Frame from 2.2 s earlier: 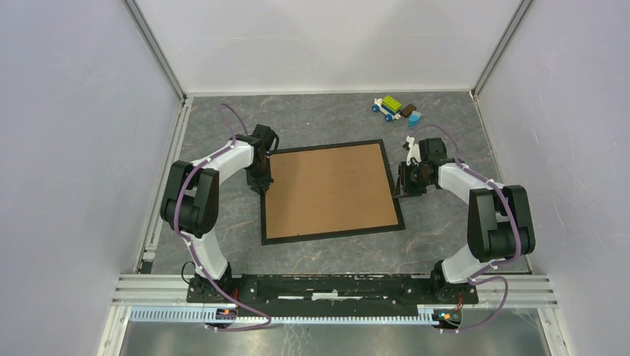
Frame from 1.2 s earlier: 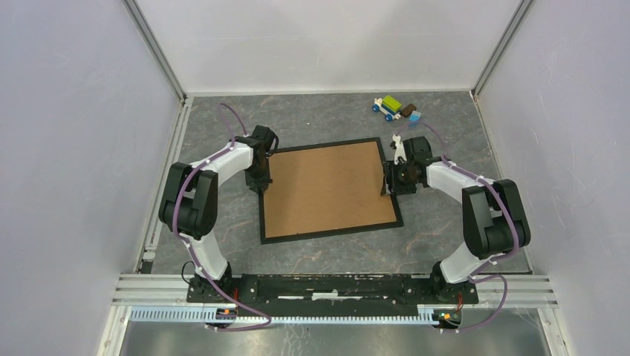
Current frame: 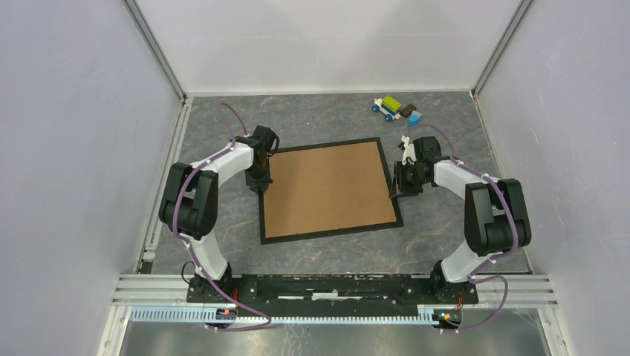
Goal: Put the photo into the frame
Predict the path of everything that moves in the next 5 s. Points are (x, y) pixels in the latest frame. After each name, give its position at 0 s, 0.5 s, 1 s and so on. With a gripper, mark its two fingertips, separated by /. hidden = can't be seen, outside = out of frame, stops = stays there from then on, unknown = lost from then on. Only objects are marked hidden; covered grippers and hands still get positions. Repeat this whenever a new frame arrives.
black picture frame with brown backing: (326, 189) (325, 188) (325, 187) (325, 187) (325, 187) (324, 186) (323, 185) (320, 184) (314, 195) stops
robot's left gripper: (258, 192)/(261, 191) (258, 191)/(261, 191) (258, 191)/(260, 191) (258, 191)/(260, 191) (258, 191)/(260, 191) (258, 191)/(260, 191) (258, 190)/(260, 191) (259, 191)/(260, 191) (254, 193)/(254, 193) (262, 193)/(262, 193) (264, 193)/(276, 193)
robot's right gripper: (390, 195)/(396, 195) (389, 191)/(395, 191) (381, 188)/(391, 184) (390, 177)/(395, 176) (389, 189)/(393, 189) (388, 186)/(392, 186) (386, 187)/(391, 185) (378, 189)/(388, 185) (370, 204)/(381, 203) (385, 180)/(393, 181) (381, 171)/(388, 172)

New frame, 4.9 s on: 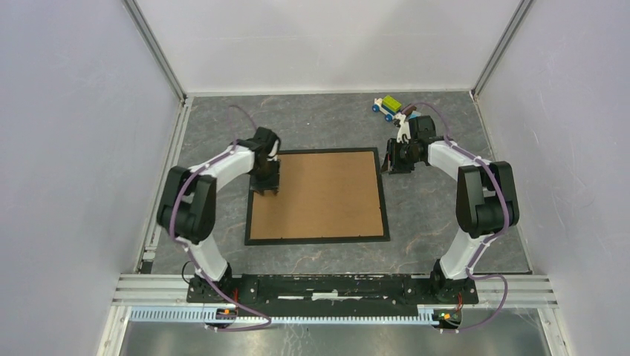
black picture frame with brown backing: (316, 196) (318, 196) (331, 194) (331, 194) (331, 194) (331, 193) (330, 194) (327, 195) (320, 193) (313, 191) (312, 188)
robot's left gripper: (263, 193)/(275, 193) (251, 196)/(260, 192) (264, 192)/(267, 192) (264, 192)/(267, 192) (264, 192)/(267, 192) (264, 192)/(267, 192) (265, 192)/(268, 192) (264, 192)/(269, 191) (266, 151)/(282, 149) (258, 224)/(274, 216) (272, 222)/(277, 220)
robot's right gripper: (381, 171)/(388, 172) (381, 174)/(388, 174) (389, 173)/(395, 173) (393, 168)/(397, 169) (391, 169)/(395, 170) (391, 170)/(394, 171) (383, 167)/(391, 166) (384, 189)/(394, 190) (367, 215)/(381, 215) (366, 183)/(383, 180) (364, 197)/(379, 195)

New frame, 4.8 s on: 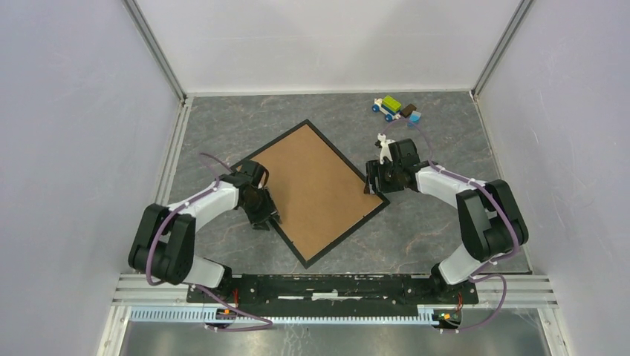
robot's left gripper: (270, 227)/(280, 221) (268, 206)/(271, 206) stops
robot's right gripper: (365, 191)/(381, 189) (365, 214)/(380, 211) (382, 203)/(389, 202) (374, 208)/(379, 208) (374, 209)/(379, 208) (372, 211)/(378, 211) (366, 195)/(377, 194) (363, 168)/(366, 168) (362, 170)/(365, 170) (362, 171)/(365, 171) (357, 171)/(363, 171)

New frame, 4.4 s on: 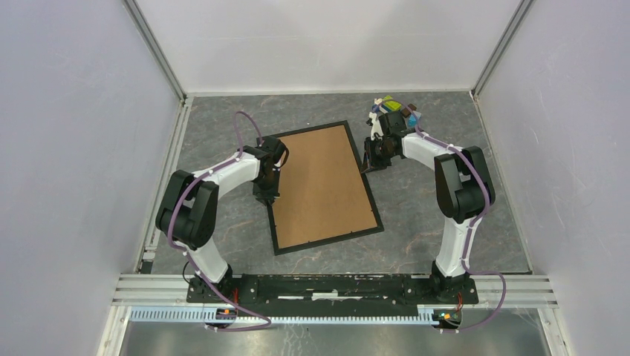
black picture frame with brown backing: (317, 186) (318, 190) (319, 195) (320, 199) stops
robot's right gripper: (362, 171)/(365, 171) (358, 173)/(364, 172) (346, 176)/(361, 173) (359, 206)/(373, 204) (372, 183)/(377, 183) (370, 193)/(373, 193) (370, 194)/(374, 194) (370, 196)/(374, 195) (370, 198)/(375, 197) (372, 170)/(382, 170) (370, 164)/(375, 165)

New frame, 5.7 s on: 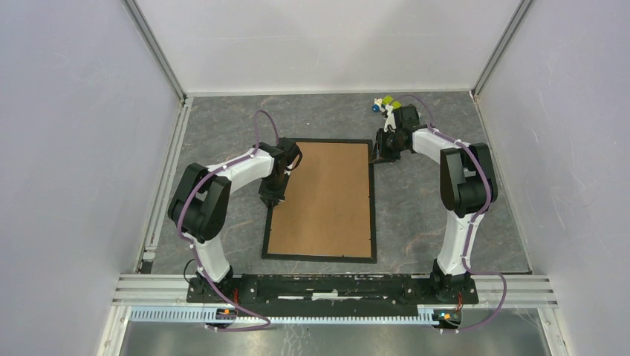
black picture frame with brown backing: (322, 200) (322, 200) (321, 197) (320, 197) (325, 193) (332, 187) (335, 187) (330, 189) (316, 193) stops
robot's left gripper: (271, 206)/(273, 207) (271, 206)/(273, 207) (271, 206)/(273, 207) (270, 206)/(273, 207) (280, 175)/(284, 175) (270, 194)/(286, 190) (275, 220)/(284, 216) (269, 213)/(272, 212) (248, 201)/(250, 201) stops
robot's right gripper: (371, 161)/(375, 161) (370, 161)/(374, 162) (363, 159)/(368, 159) (356, 180)/(369, 179) (359, 219)/(371, 220) (376, 164)/(395, 163) (386, 172)/(404, 171) (390, 175)/(407, 174) (392, 188)/(399, 188) (386, 207)/(391, 206) (383, 204)/(388, 203)

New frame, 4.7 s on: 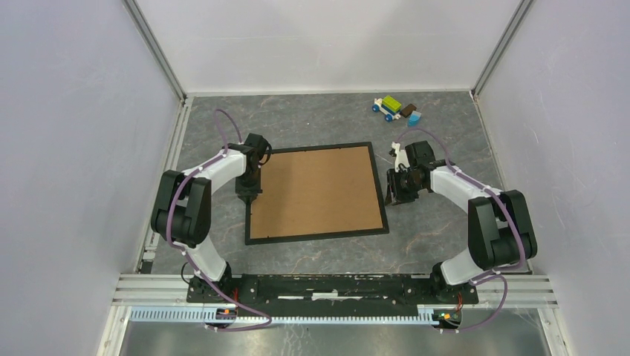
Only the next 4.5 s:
black picture frame with brown backing: (314, 193) (314, 193) (314, 193) (314, 193) (308, 192) (303, 190) (301, 189) (301, 189) (303, 188) (309, 186)
robot's left gripper: (246, 201)/(249, 201) (246, 201)/(249, 201) (246, 201)/(249, 201) (247, 201)/(249, 201) (243, 203)/(245, 203) (242, 206)/(243, 206) (247, 206)/(247, 206) (234, 197)/(243, 193) (237, 206)/(241, 203) (246, 203)/(249, 202)
robot's right gripper: (385, 203)/(391, 203) (382, 205)/(386, 204) (381, 205)/(385, 205) (380, 206)/(385, 207) (374, 204)/(379, 205) (367, 196)/(372, 195) (373, 181)/(384, 179) (362, 165)/(372, 164) (359, 163)/(368, 162) (366, 156)/(373, 156)

